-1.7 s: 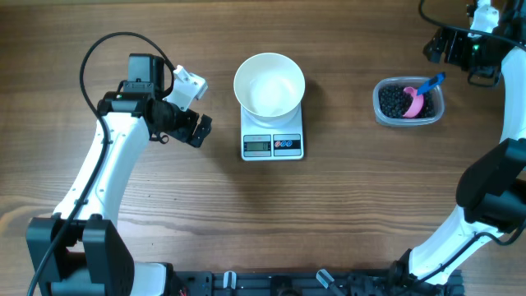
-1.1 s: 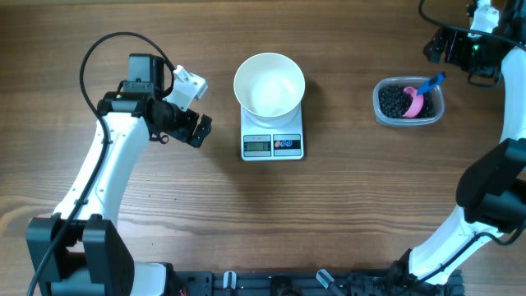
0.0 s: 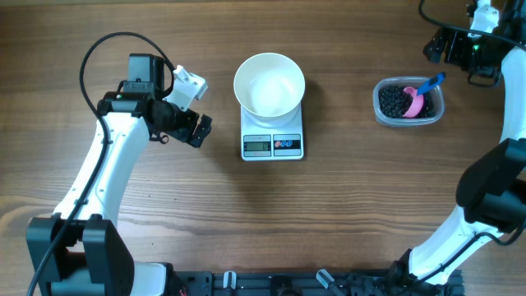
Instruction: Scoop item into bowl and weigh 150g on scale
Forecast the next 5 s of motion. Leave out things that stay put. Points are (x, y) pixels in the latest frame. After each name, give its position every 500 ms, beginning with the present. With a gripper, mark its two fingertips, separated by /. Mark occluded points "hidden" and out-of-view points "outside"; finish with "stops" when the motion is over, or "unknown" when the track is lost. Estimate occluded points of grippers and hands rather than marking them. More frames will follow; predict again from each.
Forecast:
robot's left gripper: (175, 111)/(208, 129) (175, 111)/(208, 129) (175, 111)/(208, 129) (175, 111)/(208, 129) (175, 111)/(208, 129) (187, 120)/(217, 141) (219, 137)/(232, 172) (227, 132)/(236, 167) (225, 136)/(234, 169) (220, 119)/(230, 157) (221, 120)/(230, 157)
robot's right gripper: (425, 50)/(461, 60) (425, 50)/(461, 60) (425, 50)/(461, 60) (425, 50)/(461, 60) (425, 50)/(461, 60) (425, 50)/(461, 60) (425, 50)/(461, 60) (430, 37)/(465, 51) (426, 48)/(460, 64) (424, 53)/(459, 66) (421, 71)/(453, 84)

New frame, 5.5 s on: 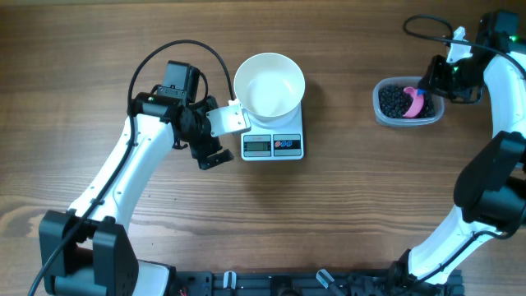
pink scoop with blue handle: (419, 96) (418, 95) (424, 96) (413, 85) (402, 73) (335, 66) (296, 69) (289, 70) (284, 69) (282, 66) (280, 59)
robot's right gripper: (420, 86)/(424, 87) (422, 83)/(422, 83) (437, 86)/(438, 86) (458, 82)/(458, 83) (447, 69)/(447, 69) (352, 54)/(352, 54) (312, 56)/(312, 56) (295, 58)/(296, 58) (283, 62)/(283, 62) stops

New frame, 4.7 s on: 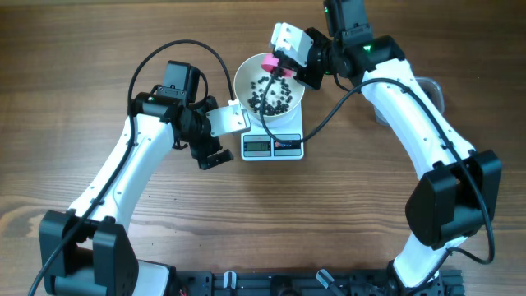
pink scoop with blue handle: (281, 64) (280, 56) (279, 47) (361, 61) (424, 92) (419, 99) (412, 98) (413, 99) (422, 94) (385, 85) (338, 76)
robot's right gripper: (280, 63)/(280, 62) (280, 63)/(280, 62) (281, 40)/(282, 40) (392, 46)/(393, 46) (443, 83)/(444, 83) (417, 87)/(418, 88) (412, 87)/(413, 87) (424, 88)/(424, 89) (444, 87)/(444, 87) (429, 77)/(429, 77) (352, 51)/(352, 51)

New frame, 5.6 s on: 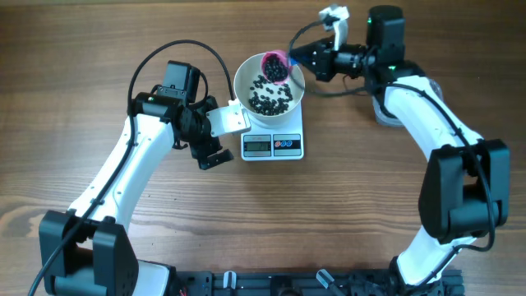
pink scoop with blue handle: (281, 65) (279, 61) (275, 57) (304, 65) (341, 76) (401, 90) (429, 99) (417, 99) (416, 101) (427, 102) (427, 97)
robot's right gripper: (291, 54)/(291, 54) (285, 52)/(286, 52) (274, 58)/(275, 57) (273, 59)/(274, 58) (352, 63)/(352, 63) (414, 74)/(414, 74) (438, 89)/(438, 90) (409, 87)/(410, 87) (420, 91)/(421, 91) (447, 94)/(447, 94) (447, 89)/(447, 89)

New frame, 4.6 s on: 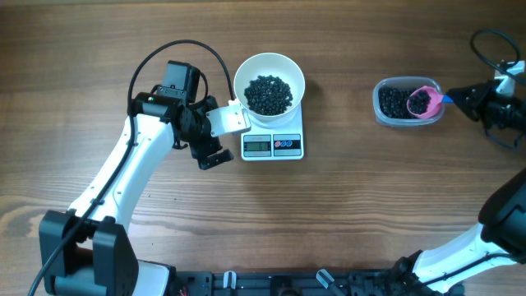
pink scoop with blue handle: (430, 101) (427, 96) (418, 87) (351, 75) (302, 66) (283, 62) (284, 62) (282, 63) (277, 65) (309, 54) (346, 55)
robot's right gripper: (449, 93)/(449, 93) (447, 88)/(447, 89) (440, 81)/(440, 81) (365, 63)/(365, 63) (302, 50)/(303, 50) (296, 49)/(297, 49) (285, 60)/(285, 60) (278, 61)/(278, 60) (275, 62)/(275, 61) (314, 45)/(314, 45) (368, 42)/(368, 42)

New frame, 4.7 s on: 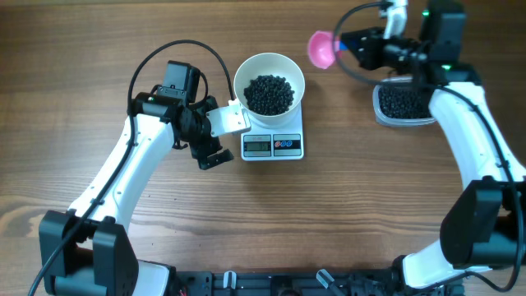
pink scoop with blue handle: (328, 49) (358, 59) (358, 50) (358, 42) (362, 36) (358, 31) (356, 41) (410, 66) (447, 92) (437, 102) (427, 104)
robot's right gripper: (344, 37)/(344, 37) (373, 48)/(373, 48) (386, 29)/(386, 29) (373, 33)/(373, 33) (378, 30)/(379, 30) (377, 22)/(377, 22) (376, 23)/(377, 23) (428, 64)/(428, 64) (450, 74)/(451, 74) (432, 84)/(432, 84) (423, 87)/(424, 87)

